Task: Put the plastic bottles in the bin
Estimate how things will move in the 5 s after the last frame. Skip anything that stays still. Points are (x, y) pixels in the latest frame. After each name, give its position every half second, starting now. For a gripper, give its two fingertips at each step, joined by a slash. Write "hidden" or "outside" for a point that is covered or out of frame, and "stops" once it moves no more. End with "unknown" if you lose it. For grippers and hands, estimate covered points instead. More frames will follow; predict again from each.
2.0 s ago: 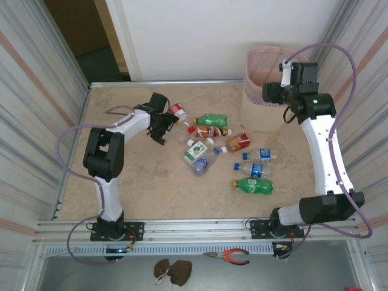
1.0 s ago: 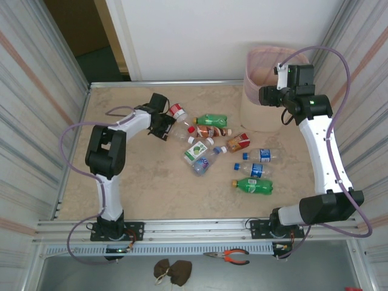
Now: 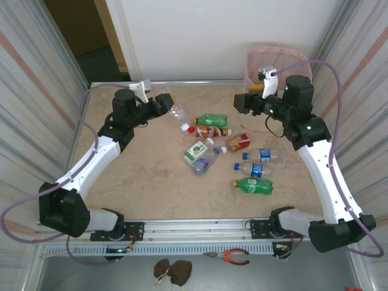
clear unlabelled bottle with white cap: (175, 110) (185, 113) (195, 116) (199, 117) (199, 117) (199, 118) (215, 105) (242, 84) (269, 63) (281, 56) (280, 62)
robot's left gripper: (167, 101)/(174, 98) (192, 104)/(194, 112) (203, 112)/(202, 125) (204, 113)/(203, 126) (204, 110)/(204, 124) (205, 113)/(204, 127) (205, 112)/(204, 127) (183, 101)/(190, 122) (180, 105)/(188, 123) (178, 107)/(187, 123) (177, 107)/(186, 122)
robot's right gripper: (234, 95)/(249, 89) (215, 104)/(225, 91) (207, 118)/(213, 100) (204, 137)/(208, 115) (201, 130)/(208, 111) (197, 136)/(200, 119) (197, 134)/(200, 120) (210, 114)/(217, 104) (258, 61)/(268, 63) (283, 43)/(287, 55) (282, 54)/(281, 67)

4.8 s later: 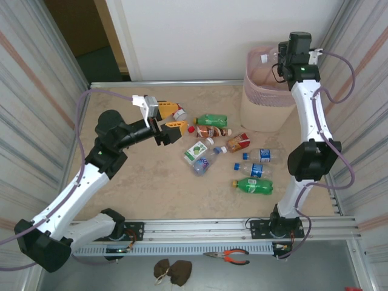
clear unlabelled bottle with white cap: (282, 57) (276, 68) (273, 78) (272, 80) stops
robot's left gripper: (178, 108)/(186, 123) (177, 108)/(186, 122) (177, 109)/(186, 123) (175, 109)/(185, 120) (172, 112)/(184, 116) (170, 114)/(183, 110) (169, 115)/(183, 107) (172, 123)/(187, 114) (175, 124)/(189, 116) (177, 131)/(189, 124) (176, 132)/(186, 127)
robot's right gripper: (285, 49)/(284, 61) (278, 62)/(276, 74) (278, 61)/(274, 79) (283, 59)/(278, 79) (276, 45)/(278, 64) (257, 59)/(270, 72) (263, 73)/(277, 85) (267, 73)/(280, 85) (273, 74)/(286, 87) (274, 78)/(287, 91) (273, 79)/(286, 91)

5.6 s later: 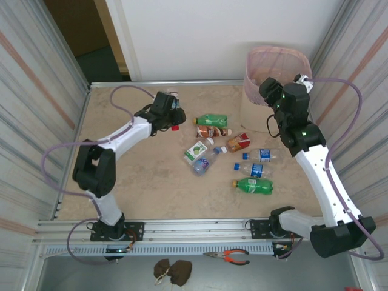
clear bottle with red cap and label: (173, 109) (181, 106) (189, 104) (193, 105) (194, 103) (195, 101) (219, 85) (258, 63) (271, 62) (268, 73) (264, 84)
robot's left gripper: (172, 120)/(182, 117) (176, 106)/(185, 106) (189, 109)/(194, 117) (197, 117)/(200, 127) (198, 114)/(201, 124) (198, 113)/(202, 125) (192, 110)/(199, 126) (189, 110)/(196, 127) (185, 112)/(193, 128) stops
robot's right gripper: (270, 82)/(283, 93) (246, 79)/(260, 80) (221, 101)/(230, 86) (204, 98)/(209, 77) (192, 98)/(195, 83) (191, 95)/(194, 84) (211, 77)/(217, 70) (268, 47)/(278, 47) (275, 44)/(284, 45) (256, 67)/(267, 66) (255, 73)/(269, 74)

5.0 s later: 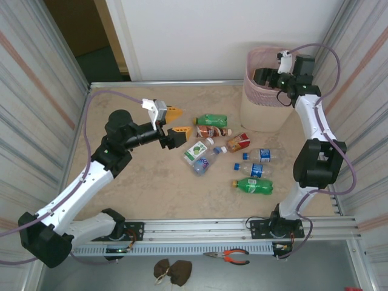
clear bottle with blue cap and colourful label: (206, 161) (206, 161) (206, 161) (206, 161) (206, 161) (206, 161) (206, 161) (206, 161) (209, 162) (213, 151) (225, 135)
robot's left gripper: (183, 113)/(191, 130) (183, 114)/(192, 130) (183, 115)/(192, 130) (184, 115)/(193, 130) (188, 117)/(198, 129) (200, 134)/(210, 146) (201, 160)/(211, 171) (195, 165)/(206, 176) (198, 167)/(206, 174) (199, 159)/(206, 166) (213, 140)/(220, 148)
robot's right gripper: (255, 73)/(269, 74) (262, 64)/(267, 64) (256, 82)/(259, 82) (255, 92)/(257, 92) (256, 85)/(262, 86) (264, 75)/(273, 74) (259, 102)/(268, 101) (258, 111)/(267, 110) (257, 113)/(267, 112) (255, 114)/(264, 113) (245, 108)/(254, 110)

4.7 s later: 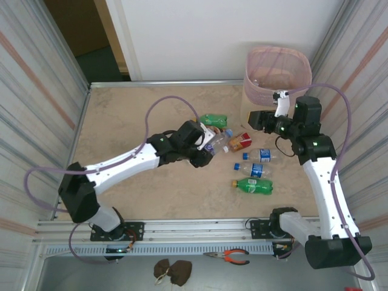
clear unlabelled bottle with white cap: (275, 81) (275, 81) (275, 81) (275, 81) (275, 81) (275, 81) (275, 81) (275, 81) (276, 81) (280, 81) (284, 81)
clear bottle with red cap and label: (260, 87) (260, 87) (260, 87) (260, 87) (260, 87) (260, 87) (260, 87) (260, 87) (258, 84) (257, 80) (257, 78)
clear bottle with blue cap and colourful label: (215, 145) (228, 131) (230, 128) (233, 125) (252, 106) (275, 78) (291, 72) (290, 81) (289, 84) (278, 85) (271, 84)
robot's left gripper: (202, 151)/(209, 158) (217, 137)/(223, 146) (220, 134)/(226, 144) (221, 132)/(228, 144) (213, 133)/(223, 146) (206, 135)/(217, 149) (206, 136)/(217, 150) (205, 141)/(215, 154) (204, 140)/(214, 153) (203, 140)/(214, 153) (199, 138)/(210, 150)
robot's right gripper: (249, 114)/(258, 113) (245, 105)/(253, 107) (246, 105)/(251, 107) (246, 104)/(249, 106) (265, 84)/(270, 85) (295, 45)/(302, 46) (302, 41)/(309, 42) (293, 61)/(300, 60) (290, 64)/(297, 63) (282, 73)/(291, 72) (280, 62)/(294, 61)

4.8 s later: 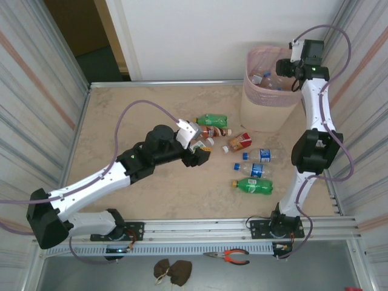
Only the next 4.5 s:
square clear bottle with green and white label: (198, 150) (198, 150) (198, 150) (198, 150) (198, 150) (197, 151) (196, 151) (201, 140) (211, 124) (218, 121)
robot's left gripper: (200, 138)/(211, 150) (194, 137)/(206, 149) (185, 139)/(196, 149) (187, 141)/(198, 154) (191, 143)/(201, 155) (189, 147)/(198, 159) (188, 151)/(196, 160) (192, 142)/(200, 151) (211, 131)/(216, 141) (222, 122)/(219, 135)
robot's right gripper: (280, 66)/(293, 65) (277, 64)/(291, 62) (270, 83)/(283, 81) (272, 101)/(286, 100) (275, 108)/(289, 107) (276, 110)/(291, 110) (277, 110)/(291, 110) (271, 108)/(285, 108) (246, 108)/(257, 101) (223, 121)/(231, 103)

